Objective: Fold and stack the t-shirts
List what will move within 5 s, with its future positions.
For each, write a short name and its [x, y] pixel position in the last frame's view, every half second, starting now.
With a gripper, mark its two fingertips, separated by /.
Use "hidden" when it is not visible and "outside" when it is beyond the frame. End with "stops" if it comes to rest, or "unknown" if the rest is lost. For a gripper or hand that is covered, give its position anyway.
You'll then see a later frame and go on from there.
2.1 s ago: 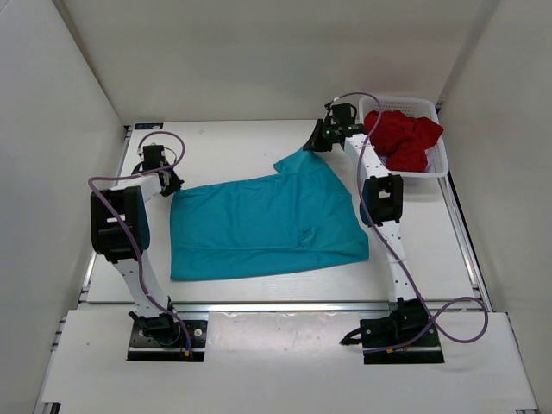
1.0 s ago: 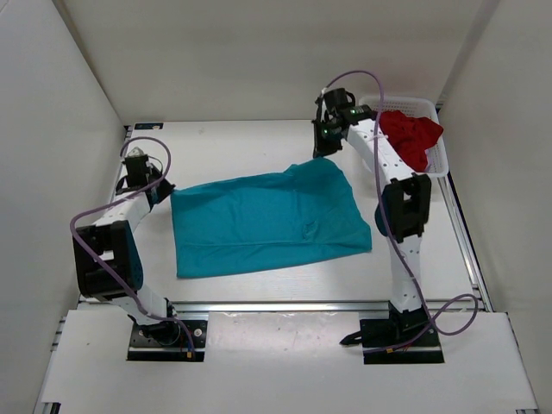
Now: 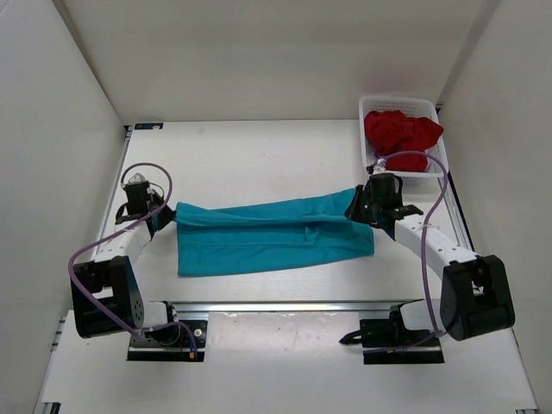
robot's left gripper: [173, 214]/[173, 214] [169, 233]/[177, 224] [192, 211]/[196, 208] [207, 224]/[211, 222] [209, 222]/[213, 220] [223, 224]/[227, 222] [257, 245]/[261, 245] [264, 246]/[268, 246] [262, 241]/[266, 240] [266, 240]/[270, 239] [269, 255]/[273, 255]
robot's right gripper: [346, 213]/[348, 213] [351, 232]/[360, 235] [314, 205]/[323, 205] [308, 224]/[310, 223] [297, 251]/[303, 250] [330, 222]/[339, 223] [340, 238]/[349, 240] [338, 244]/[341, 244] [332, 259]/[339, 259] [352, 216]/[357, 218] [353, 208]/[358, 210]

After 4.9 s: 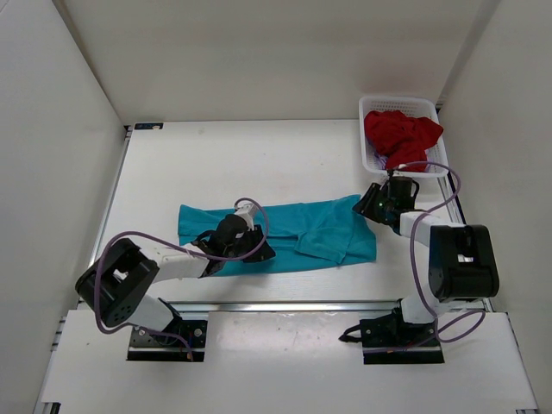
teal t-shirt: [276, 237] [276, 237] [276, 237] [276, 237] [277, 239] [266, 218] [258, 199] [257, 195] [258, 197] [276, 197] [282, 197]
robot's left gripper: [271, 254]/[275, 253] [266, 256]/[270, 256] [264, 257]/[268, 257] [242, 224]/[246, 222] [212, 232]/[215, 228] [226, 213]/[233, 211] [228, 232]/[231, 232] [220, 233]/[224, 233] [217, 232]/[222, 232] [229, 247]/[239, 246] [240, 261]/[249, 261]
robot's right gripper: [354, 207]/[360, 211] [354, 204]/[356, 205] [356, 193]/[363, 197] [335, 239]/[337, 239] [344, 238]/[347, 239] [312, 201]/[314, 201] [278, 143]/[288, 143] [269, 238]/[277, 236] [250, 236]/[253, 236] [308, 231]/[317, 232] [315, 263]/[322, 264]

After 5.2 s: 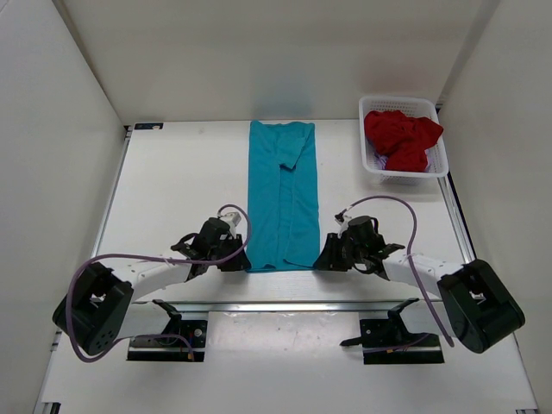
teal t-shirt: [282, 197] [280, 213] [279, 197] [280, 187] [280, 183] [280, 186] [279, 203] stops
robot's left gripper: [247, 265]/[250, 265] [246, 288]/[246, 288] [252, 204]/[252, 204] [247, 192]/[247, 192] [240, 172]/[245, 169] [255, 228]/[257, 227] [250, 243]/[253, 243] [241, 252]/[245, 251] [233, 254]/[241, 253] [232, 248]/[253, 244] [240, 247]/[247, 245]
robot's right gripper: [313, 266]/[318, 266] [314, 288]/[316, 288] [316, 217]/[318, 217] [313, 176]/[315, 176] [315, 189]/[322, 190] [312, 226]/[314, 226] [311, 229]/[312, 229] [272, 206]/[274, 206] [274, 204]/[276, 205] [282, 200]/[283, 201] [285, 195]/[294, 196]

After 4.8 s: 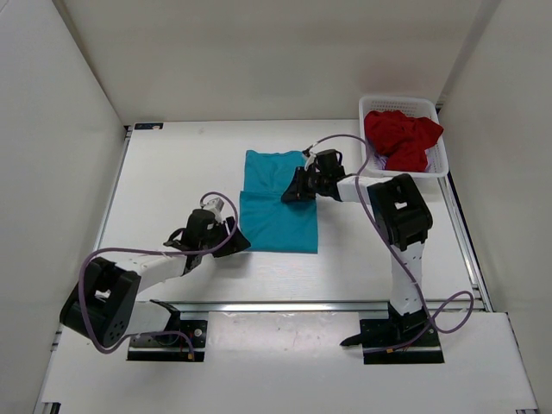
teal t-shirt: [279, 203] [279, 203] [279, 203] [281, 213] [288, 218] [289, 200] [290, 189] [289, 190] [283, 194] [276, 198] [267, 186]
robot's left gripper: [236, 247]/[249, 244] [240, 247]/[247, 245] [243, 246]/[244, 245] [243, 251]/[243, 251] [249, 244]/[249, 244] [257, 175]/[257, 175] [238, 163]/[247, 158] [273, 200]/[279, 197] [254, 213]/[268, 206] [230, 211]/[244, 203] [260, 192]/[260, 192]
robot's right gripper: [280, 198]/[284, 199] [309, 231]/[317, 232] [311, 245]/[316, 246] [314, 258]/[316, 258] [320, 246]/[322, 247] [330, 176]/[331, 177] [320, 154]/[328, 158] [310, 199]/[312, 199] [315, 202]/[318, 204] [311, 196]/[318, 198] [306, 213]/[313, 214]

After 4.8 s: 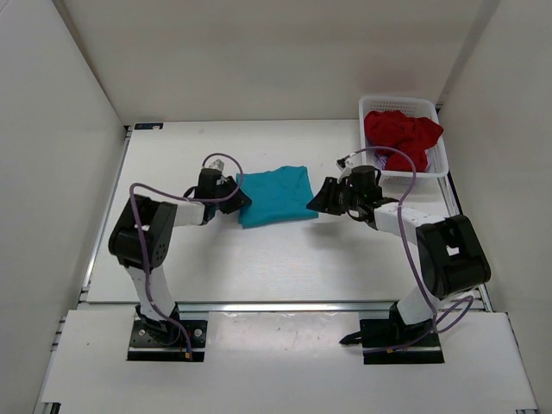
teal t-shirt: [276, 198] [255, 170] [168, 162] [146, 157] [145, 149] stops
red t-shirt: [402, 139] [402, 139] [402, 139] [402, 139] [402, 139] [402, 139] [402, 139] [401, 139] [394, 122] [351, 148] [282, 227]
robot's left gripper: [246, 203]/[250, 201] [235, 164]/[235, 164] [145, 187]/[145, 186] [141, 177]/[142, 172] [148, 183]/[152, 162] [183, 179]/[191, 166] [267, 239]/[278, 240] [263, 251]/[274, 253] [266, 244]/[276, 245] [244, 218]/[254, 215] [216, 219]/[225, 213]
robot's right gripper: [306, 206]/[313, 207] [309, 216]/[316, 217] [303, 225]/[309, 225] [303, 233]/[309, 233] [301, 230]/[313, 231] [326, 162]/[328, 162] [398, 125]/[411, 131] [394, 130]/[397, 131] [403, 101]/[406, 102] [362, 57]/[365, 55] [314, 179]/[324, 182]

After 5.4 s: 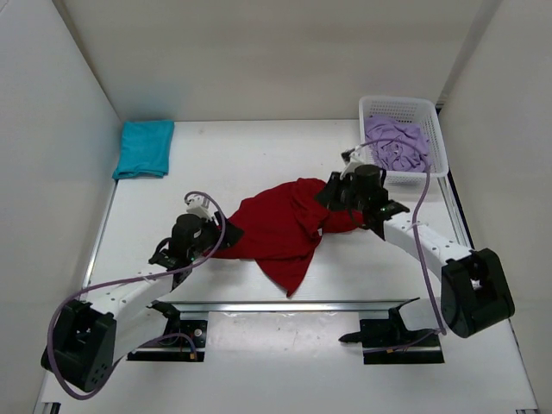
red t-shirt: [282, 227] [282, 227] [282, 227] [279, 226] [258, 212] [224, 181] [256, 192] [263, 216] [263, 214] [271, 206] [278, 198]
robot's left gripper: [229, 233]/[241, 230] [197, 245]/[213, 239] [196, 255]/[210, 249] [209, 219]/[209, 219] [176, 127]/[176, 127] [154, 37]/[154, 37] [267, 108]/[289, 104] [217, 211]/[226, 208] [200, 247]/[215, 240] [215, 224]/[215, 224] [246, 152]/[246, 152]
robot's right gripper: [314, 197]/[317, 197] [309, 233]/[327, 231] [304, 229]/[314, 228] [310, 217]/[312, 216] [285, 197]/[288, 195] [291, 129]/[294, 128] [344, 179]/[347, 180] [311, 196]/[314, 196] [288, 218]/[305, 212] [298, 219]/[300, 218] [337, 244]/[339, 244]

